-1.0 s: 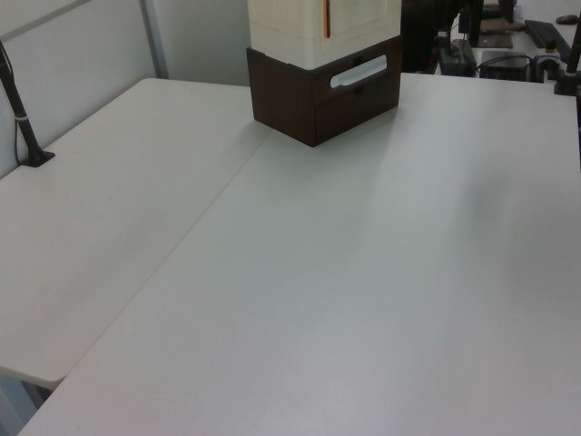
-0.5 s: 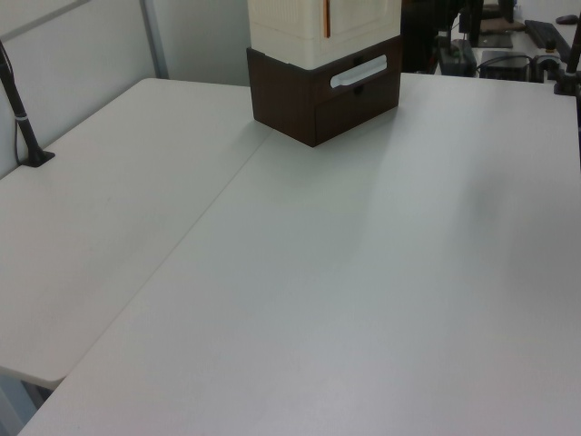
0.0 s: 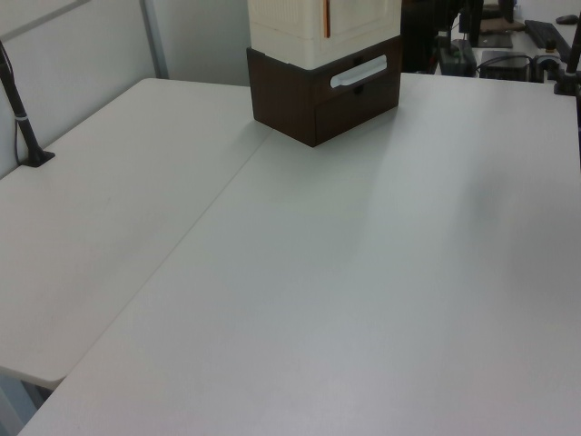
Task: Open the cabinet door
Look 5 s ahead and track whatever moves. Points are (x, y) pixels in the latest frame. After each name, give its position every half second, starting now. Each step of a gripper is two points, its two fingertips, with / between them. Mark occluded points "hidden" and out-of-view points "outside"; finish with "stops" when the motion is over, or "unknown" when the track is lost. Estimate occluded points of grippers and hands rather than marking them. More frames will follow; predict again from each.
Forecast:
cream cabinet door with orange handle: (359, 11) (359, 11) (359, 11) (359, 11) (359, 11) (359, 11) (359, 11) (359, 11) (363, 13) (376, 17) (395, 21)
gripper: (464, 33)/(445, 47) (462, 37)/(443, 51) (433, 31)/(413, 44) (373, 23)/(350, 34) (344, 21)/(322, 30) (344, 13)/(324, 20) (335, 13)/(324, 17) (328, 16)/(324, 17) (339, 18)/(336, 19) (387, 36)/(374, 41) (440, 46)/(416, 58)

